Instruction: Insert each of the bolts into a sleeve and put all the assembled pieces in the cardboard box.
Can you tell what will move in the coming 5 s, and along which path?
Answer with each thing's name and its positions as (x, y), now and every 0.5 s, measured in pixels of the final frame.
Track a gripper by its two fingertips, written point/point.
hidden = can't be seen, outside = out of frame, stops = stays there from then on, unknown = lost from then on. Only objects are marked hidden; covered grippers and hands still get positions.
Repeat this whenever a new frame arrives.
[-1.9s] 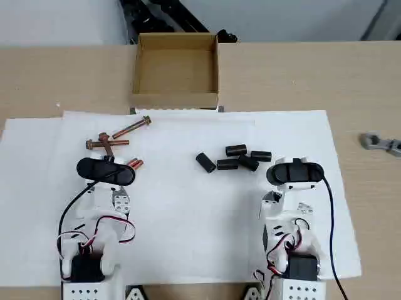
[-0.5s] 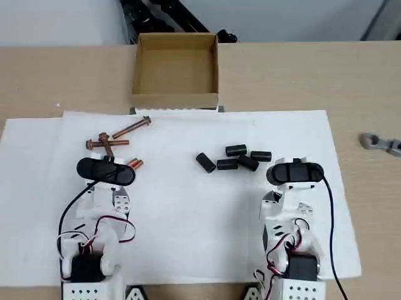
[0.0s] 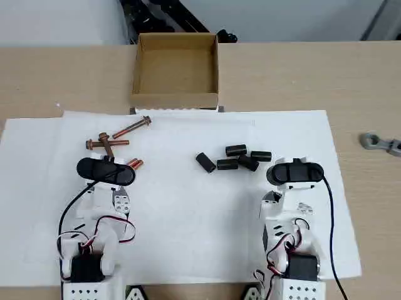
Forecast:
left gripper: (113, 172)/(117, 172) (113, 172)/(117, 172) (109, 174)/(114, 174) (106, 176)/(110, 176) (99, 160)/(104, 161) (93, 134)/(98, 134) (96, 144)/(101, 144) (94, 146)/(112, 141) (94, 147)/(115, 140) (96, 151)/(117, 143) (98, 151)/(114, 145)
right gripper: (279, 176)/(284, 175) (279, 176)/(284, 175) (278, 178)/(283, 177) (277, 180)/(282, 179) (277, 180)/(282, 179) (278, 171)/(283, 171) (261, 157)/(267, 156) (251, 157)/(257, 156) stops

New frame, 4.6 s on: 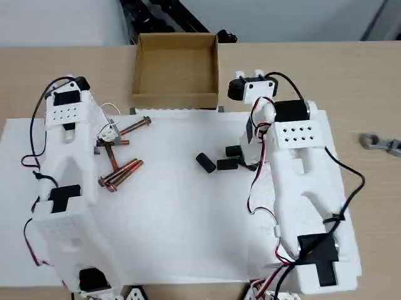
copper flange bolt: (109, 151) (107, 152) (106, 153) (109, 135) (100, 128) (92, 139) (91, 144) (91, 144) (90, 139) (89, 128) (87, 116)
black cylindrical sleeve: (206, 163) (206, 163) (206, 163) (206, 163) (206, 163) (206, 163) (206, 163) (206, 163) (207, 161) (217, 145) (227, 128)
left gripper: (96, 152)/(117, 144) (98, 150)/(113, 145) (99, 149)/(109, 146) (104, 129)/(113, 128) (95, 119)/(104, 119) (87, 129)/(96, 129) (86, 133)/(95, 133) (86, 133)/(95, 133) (85, 128)/(94, 128) (83, 117)/(93, 117) (81, 106)/(91, 106)
right gripper: (251, 157)/(256, 156) (251, 157)/(256, 156) (251, 157)/(256, 156) (235, 153)/(243, 151) (209, 154)/(223, 148) (196, 161)/(215, 152) (195, 168)/(213, 158) (200, 166)/(211, 159) (201, 164)/(212, 157) (208, 146)/(224, 139) (216, 128)/(236, 121)

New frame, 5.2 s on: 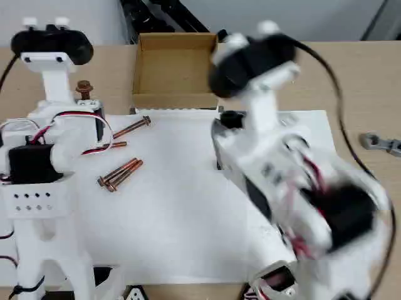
copper flange bolt: (86, 111) (127, 90) (169, 85) (200, 92) (205, 103) (205, 109) (206, 113) (206, 116) (207, 121) (209, 138) (221, 118)
black cylindrical sleeve: (231, 121) (242, 150) (225, 152) (209, 147) (209, 145) (209, 146) (210, 147) (209, 147) (210, 148) (210, 146) (221, 120)
left gripper: (81, 101)/(91, 101) (122, 76)/(133, 78) (162, 74)/(176, 77) (194, 83)/(209, 86) (199, 95)/(213, 99) (199, 100)/(213, 104) (201, 104)/(214, 108) (201, 107)/(214, 111) (201, 112)/(214, 116) (201, 127)/(223, 137) (151, 108)/(170, 114)
right gripper: (219, 121)/(241, 114) (230, 147)/(250, 140) (214, 148)/(232, 140) (200, 143)/(215, 133) (200, 142)/(215, 130) (200, 142)/(215, 130) (201, 143)/(216, 131) (201, 144)/(216, 132) (201, 144)/(216, 132) (202, 143)/(218, 131) (211, 113)/(230, 104)

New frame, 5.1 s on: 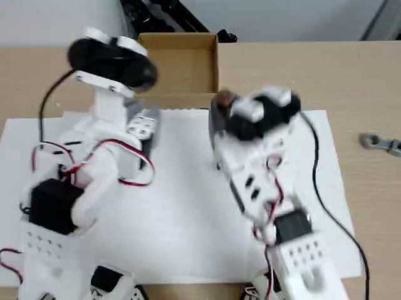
copper flange bolt: (224, 111) (200, 78) (191, 64) (197, 73) (199, 76) stops
black cylindrical sleeve: (224, 113) (201, 80) (192, 67) hidden hidden (199, 80) stops
left gripper: (139, 102)/(156, 106) (108, 130)/(123, 132) (90, 148)/(104, 148) (90, 147)/(106, 147) (91, 136)/(109, 138) (110, 124)/(126, 130) (125, 121)/(137, 129) (129, 121)/(141, 129) (133, 121)/(144, 131) (134, 121)/(143, 130) (135, 120)/(141, 126)
right gripper: (214, 105)/(232, 97) (193, 75)/(207, 70) (185, 66)/(197, 62) (190, 75)/(205, 71) (197, 71)/(214, 67) (233, 75)/(251, 73) (271, 100)/(289, 99) (279, 131)/(298, 129) (276, 153)/(295, 151) (273, 154)/(291, 151) (267, 154)/(285, 151)

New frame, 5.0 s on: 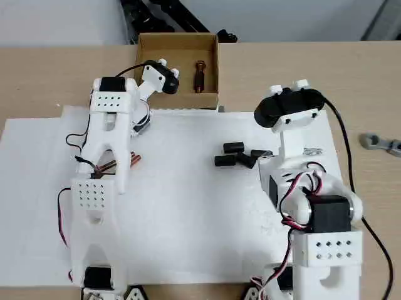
copper flange bolt: hidden hidden hidden (102, 142) (90, 161) (90, 158) (90, 159) (93, 158) stops
left gripper: (135, 120)/(141, 126) (129, 107)/(135, 112) (119, 106)/(127, 110) (99, 134)/(110, 137) (85, 155)/(97, 156) (85, 152)/(97, 154) (85, 153)/(98, 155) (88, 153)/(100, 155) stops
right gripper: (267, 154)/(285, 151) (251, 156)/(267, 151) (240, 153)/(254, 146) (252, 149)/(263, 139) (255, 150)/(264, 138) (239, 154)/(246, 141) (256, 158)/(262, 144) (263, 159)/(267, 144) (264, 161)/(267, 146) (262, 165)/(264, 149) (261, 164)/(263, 151)

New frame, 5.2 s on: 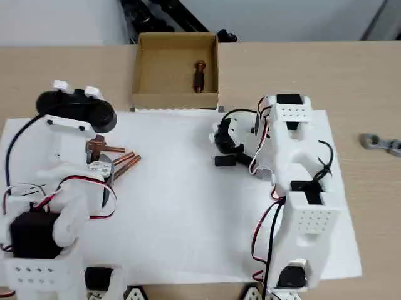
copper flange bolt: (95, 157) (95, 157) (95, 157) (95, 157) (95, 157) (95, 157) (94, 152) (99, 144) (107, 134) (115, 125) (118, 130)
left gripper: (90, 153)/(101, 155) (90, 153)/(101, 155) (90, 153)/(101, 155) (90, 153)/(101, 155) (90, 153)/(101, 155) (90, 153)/(101, 155) (89, 146)/(101, 148) (93, 136)/(105, 138) (102, 125)/(114, 127) (110, 114)/(122, 116) (114, 121)/(126, 122)
right gripper: (261, 164)/(263, 152) (273, 140)/(277, 132) (286, 116)/(290, 112) (298, 92)/(303, 91) (300, 119)/(306, 117) (296, 129)/(301, 127) (243, 122)/(249, 120) (230, 123)/(237, 122) (245, 131)/(252, 129) (259, 139)/(268, 137) (253, 131)/(266, 127)

